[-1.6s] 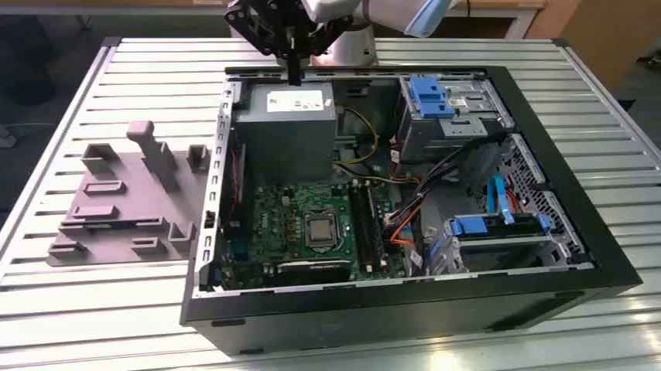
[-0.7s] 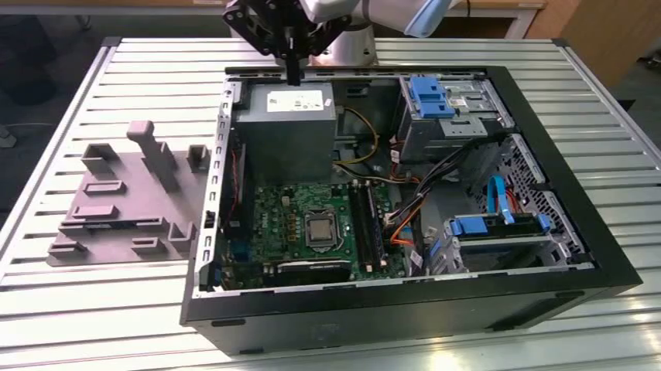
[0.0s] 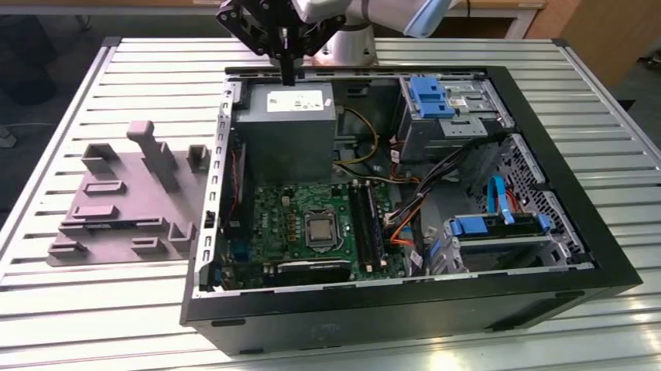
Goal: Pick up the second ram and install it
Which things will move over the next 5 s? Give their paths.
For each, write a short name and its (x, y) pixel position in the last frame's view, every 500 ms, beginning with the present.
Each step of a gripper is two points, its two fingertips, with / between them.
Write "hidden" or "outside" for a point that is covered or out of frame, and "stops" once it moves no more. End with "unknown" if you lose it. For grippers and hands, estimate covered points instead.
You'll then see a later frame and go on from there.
gripper: (292, 90)/(292, 90) (285, 90)/(285, 90) (276, 91)/(276, 91) (270, 91)/(269, 91) (265, 91)/(265, 91) (262, 91)/(261, 91) (259, 91)/(259, 91) (257, 91)/(256, 91) (254, 91)/(254, 91) stops

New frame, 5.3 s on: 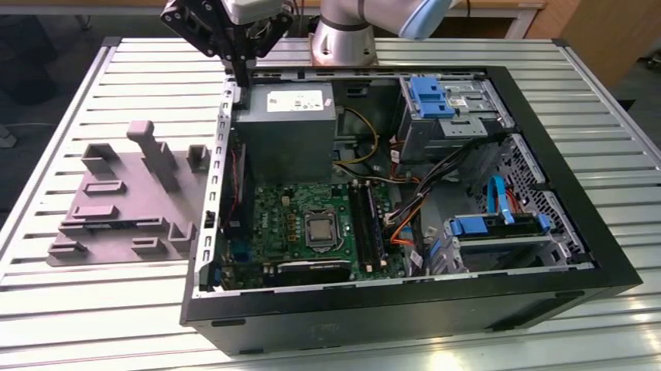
gripper: (248, 92)/(248, 92) (242, 92)/(241, 92) (240, 92)/(239, 92) (238, 92)/(238, 92) (236, 93)/(236, 93) (235, 93)/(234, 93) (233, 93)/(232, 93) (230, 93)/(230, 93) (228, 93)/(227, 93) (225, 93)/(224, 93) (222, 93)/(222, 93)

